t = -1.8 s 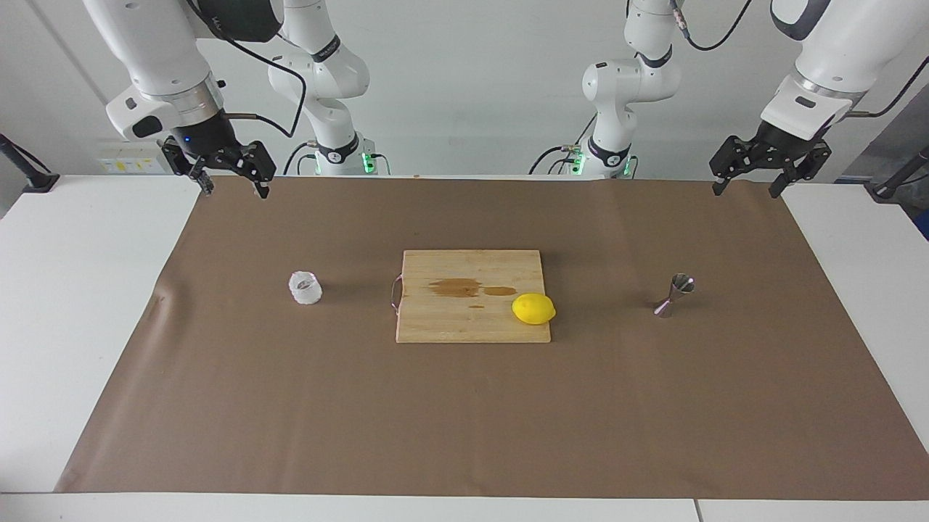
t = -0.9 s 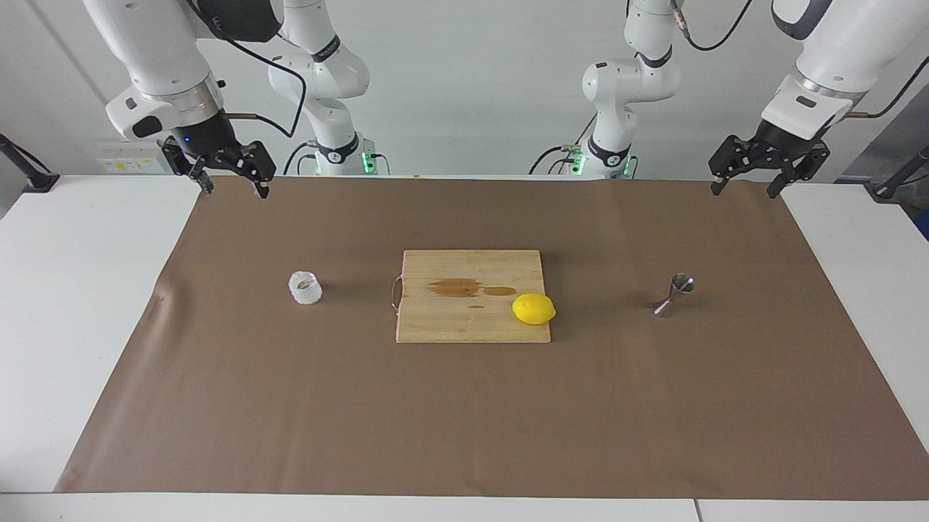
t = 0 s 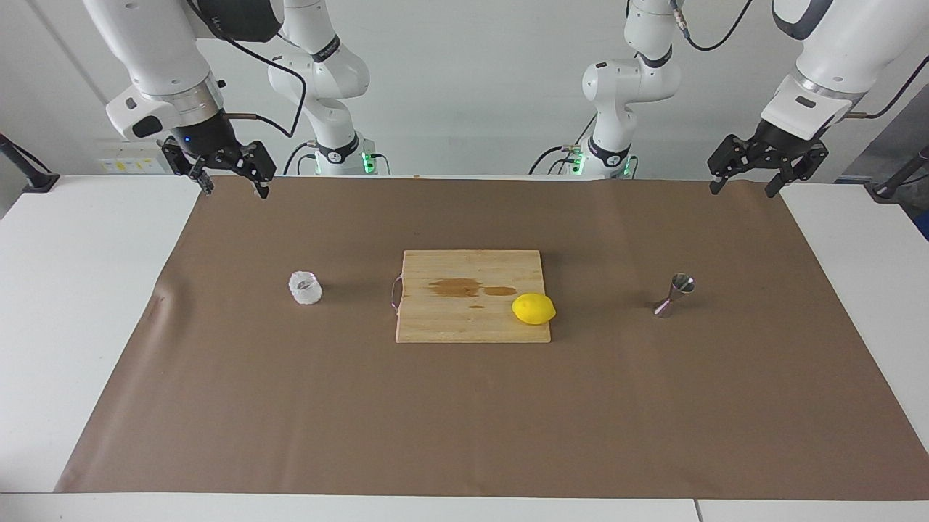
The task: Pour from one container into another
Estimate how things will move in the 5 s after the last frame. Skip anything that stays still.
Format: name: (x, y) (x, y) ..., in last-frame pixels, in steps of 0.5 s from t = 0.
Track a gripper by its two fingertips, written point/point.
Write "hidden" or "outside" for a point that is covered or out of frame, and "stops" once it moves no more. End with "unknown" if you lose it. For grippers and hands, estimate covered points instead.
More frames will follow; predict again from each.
robot's left gripper: (718, 189)/(770, 192) (728, 194)/(779, 195) (739, 235)/(773, 231) (741, 271)/(758, 256) (731, 296)/(738, 274) (717, 306)/(716, 280) (699, 306)/(700, 279) (681, 307)/(684, 280) stops

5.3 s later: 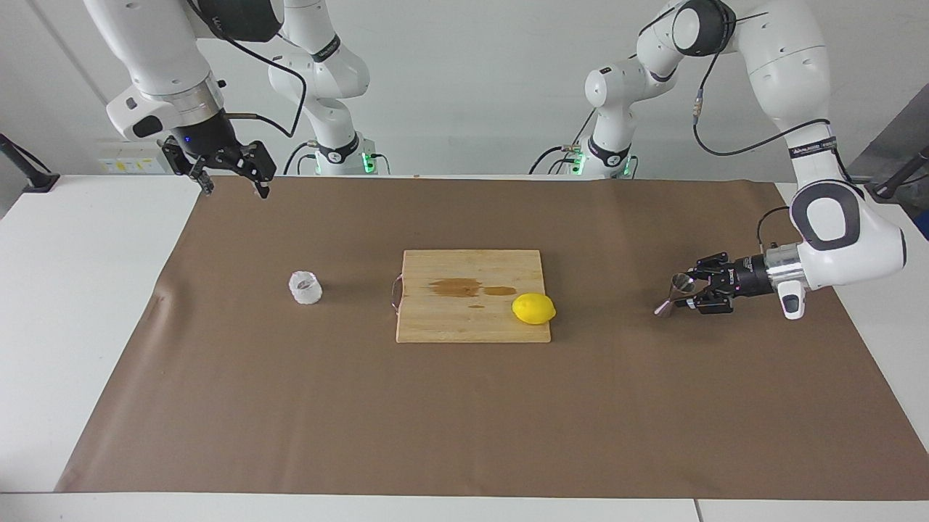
metal jigger: (674, 296) (672, 296) (672, 296) (664, 293) (631, 273) (578, 259) (516, 262) (473, 283) (458, 291) stops
robot's left gripper: (679, 304)/(680, 281) (677, 301)/(678, 285) (678, 301)/(678, 285) (677, 302)/(677, 286) (652, 283)/(652, 266) (582, 260)/(587, 242) (512, 264)/(518, 247) (471, 287)/(478, 270) (451, 299)/(457, 282) (451, 300)/(458, 281) (457, 307)/(470, 277)

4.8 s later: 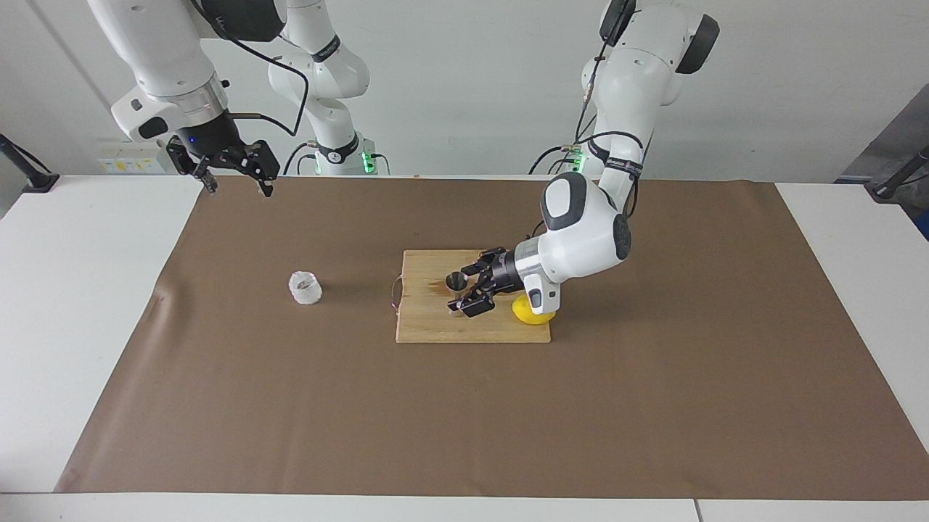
robot's left gripper: (452, 306)/(463, 276) (489, 301)/(507, 271) (557, 299)/(577, 268) (616, 275)/(641, 245) (681, 267)/(710, 239) (702, 255)/(742, 237) (723, 250)/(768, 241) (731, 243)/(780, 241) (734, 238)/(785, 238) (733, 236)/(784, 237) (730, 229)/(782, 230)
robot's right gripper: (216, 189)/(268, 192) (218, 199)/(270, 201) (225, 226)/(277, 219) (235, 248)/(279, 225) (247, 272)/(274, 239) (271, 289)/(286, 255) (279, 295)/(293, 261) (294, 304)/(305, 271) (303, 307)/(313, 275) (304, 307)/(314, 277) (309, 303)/(315, 286)

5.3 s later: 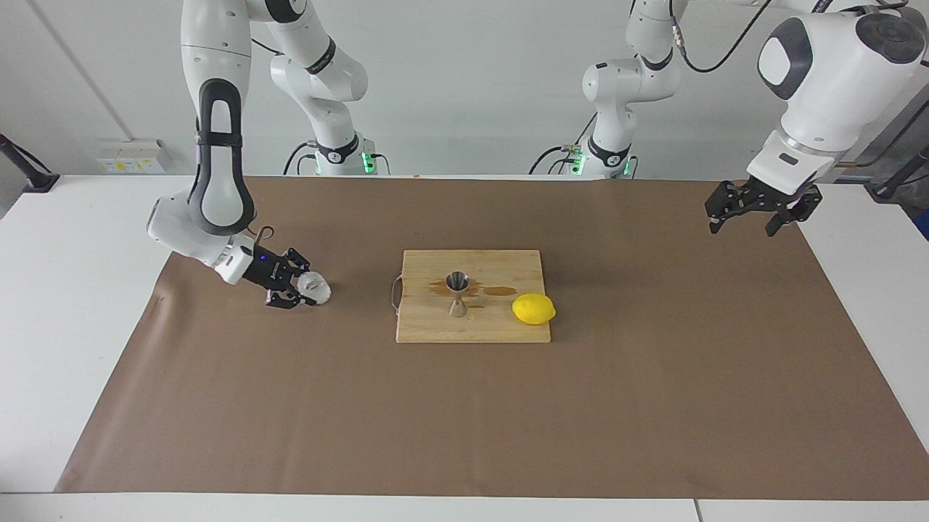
small clear glass: (314, 289) (338, 285) (363, 281) (398, 277) (422, 277) (428, 277) stops
robot's right gripper: (317, 303)/(322, 286) (342, 299)/(347, 281) (364, 299)/(369, 279) (392, 295)/(398, 276) (414, 293)/(420, 275) (418, 296)/(422, 278) (422, 296)/(423, 278) (425, 296)/(423, 279) stops

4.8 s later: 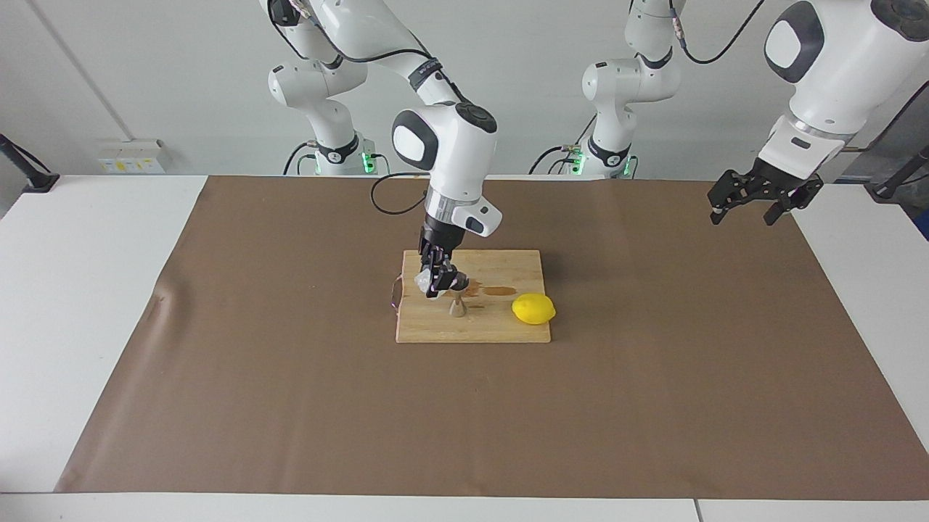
small clear glass: (434, 280) (435, 278) (436, 277) (439, 275) (440, 271) (435, 274) (431, 277) (425, 274) (408, 275) (361, 283) (330, 283)
robot's right gripper: (432, 297)/(425, 281) (434, 297)/(426, 282) (435, 296)/(425, 281) (440, 290)/(428, 276) (441, 287)/(429, 273) (434, 292)/(424, 277) (430, 292)/(424, 276) (427, 286)/(425, 269) (408, 292)/(407, 273) (358, 300)/(359, 281) (327, 299)/(328, 280)

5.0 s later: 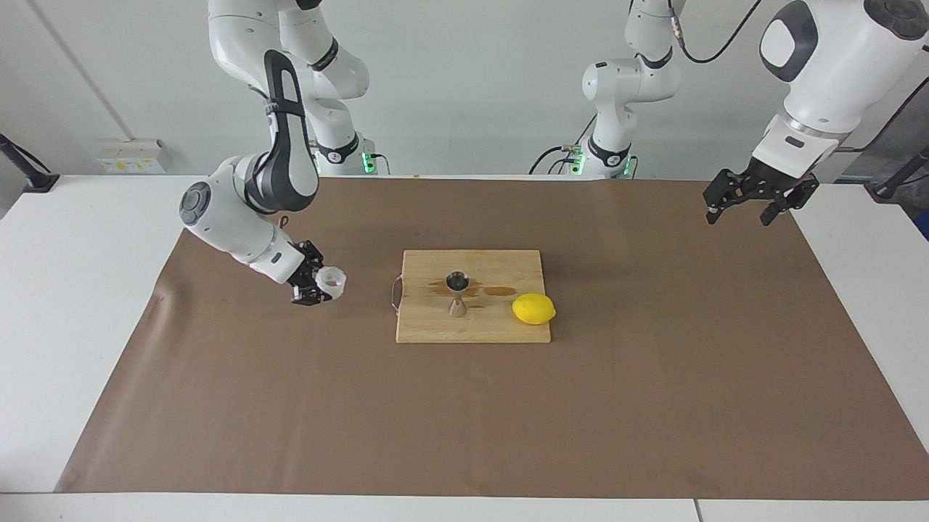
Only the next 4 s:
small clear glass: (331, 283) (315, 281) stops
robot's right gripper: (330, 299)/(331, 280) (315, 296)/(316, 278) (305, 303)/(308, 269) (276, 289)/(289, 254) (268, 257)/(299, 225) (242, 236)/(294, 217) (227, 215)/(282, 211) (231, 206)/(283, 207) (229, 206)/(281, 207)

